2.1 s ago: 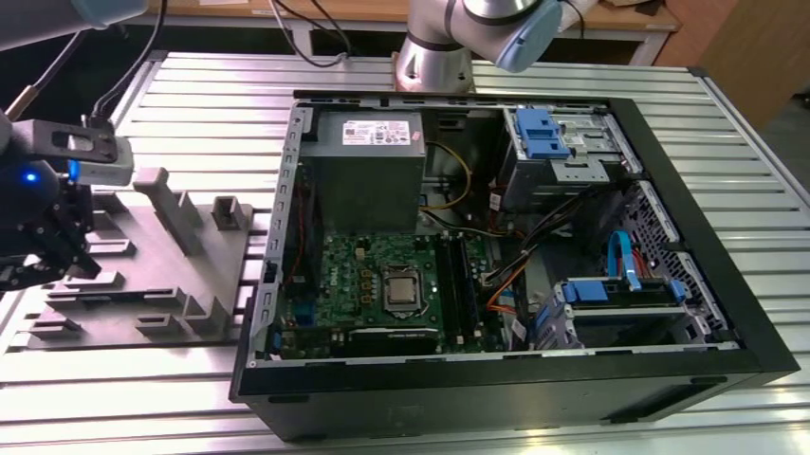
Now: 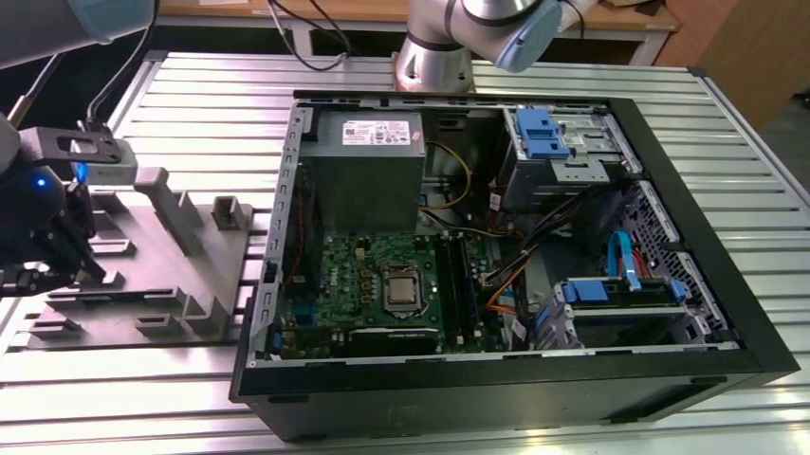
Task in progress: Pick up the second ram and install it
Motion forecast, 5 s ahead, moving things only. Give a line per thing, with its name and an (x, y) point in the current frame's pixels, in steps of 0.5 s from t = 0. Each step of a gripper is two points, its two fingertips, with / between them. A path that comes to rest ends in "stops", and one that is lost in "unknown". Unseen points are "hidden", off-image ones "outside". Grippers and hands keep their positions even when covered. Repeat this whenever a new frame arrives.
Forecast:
gripper: (94, 279)/(94, 280) (95, 282)/(95, 282) (97, 285)/(97, 285) (99, 286)/(99, 286) (100, 288)/(100, 288) (99, 289)/(99, 289) (100, 291)/(100, 291) (100, 291)/(100, 291) (101, 290)/(99, 293) (103, 283)/(97, 299) (106, 284)/(100, 300)

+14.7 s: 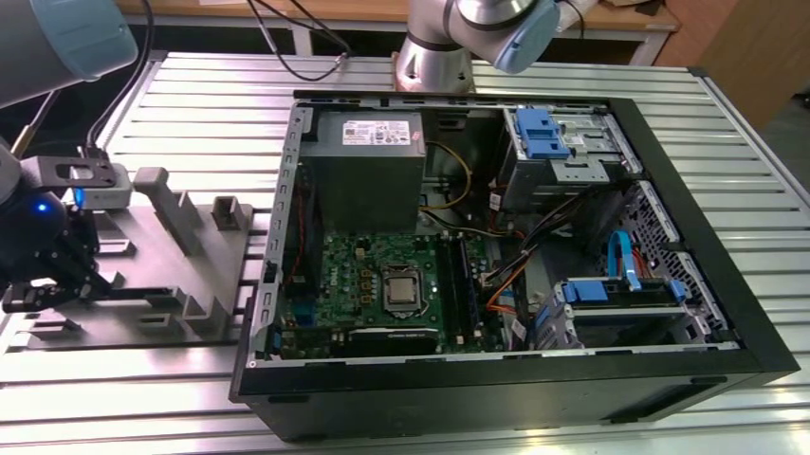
RAM stick: (109, 294) (105, 292) (100, 287) (94, 281) (87, 272) (79, 263) (71, 253) (62, 243) (54, 232) (41, 218) (28, 204)
gripper: (101, 291)/(100, 292) (98, 289)/(98, 290) (92, 283)/(92, 285) (84, 276)/(83, 277) (76, 269)/(75, 270) (67, 260)/(66, 262) (57, 251)/(57, 252) (45, 239)/(44, 240) (32, 227)/(31, 228) (16, 212)/(15, 213) (1, 197)/outside

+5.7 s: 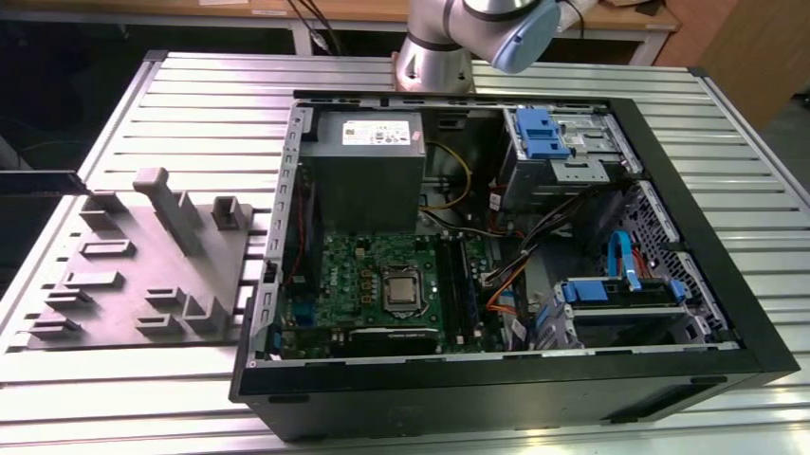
RAM stick: (9, 183) (10, 180) (12, 178) (13, 175) (15, 172) (24, 171) (43, 171) (61, 171) (78, 171) (92, 171) (109, 171)
gripper: outside outside outside outside outside (3, 164)/(2, 165) (22, 164)/(21, 165) (39, 164)/(39, 165) (58, 164)/(57, 165) (77, 164)/(76, 165) (96, 164)/(95, 165)

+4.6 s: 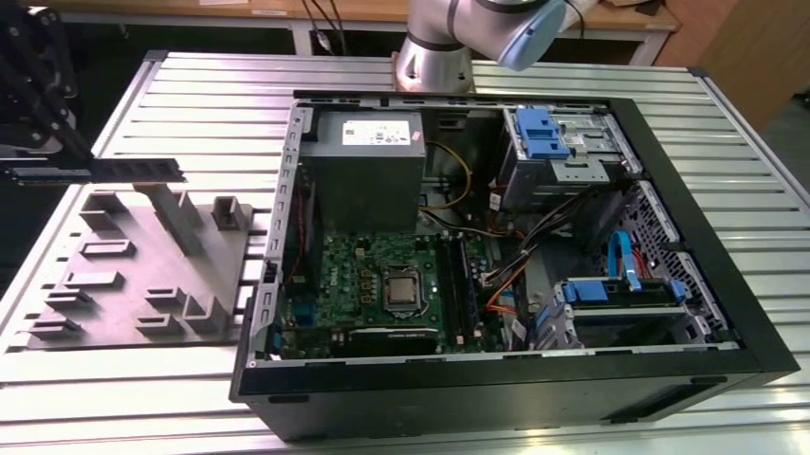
RAM stick: (95, 171) (113, 171) (133, 171) (153, 171) (169, 171) (188, 171) (209, 171) (230, 171) (250, 171) (271, 171) (291, 171)
gripper: (80, 164)/(80, 165) (100, 164)/(99, 165) (120, 164)/(119, 165) (140, 164)/(140, 165) (160, 164)/(159, 165) (178, 164)/(178, 165) (198, 164)/(197, 165) (216, 164)/(216, 166) (235, 165)/(235, 166) (259, 165)/(258, 166) (281, 165)/(281, 167)

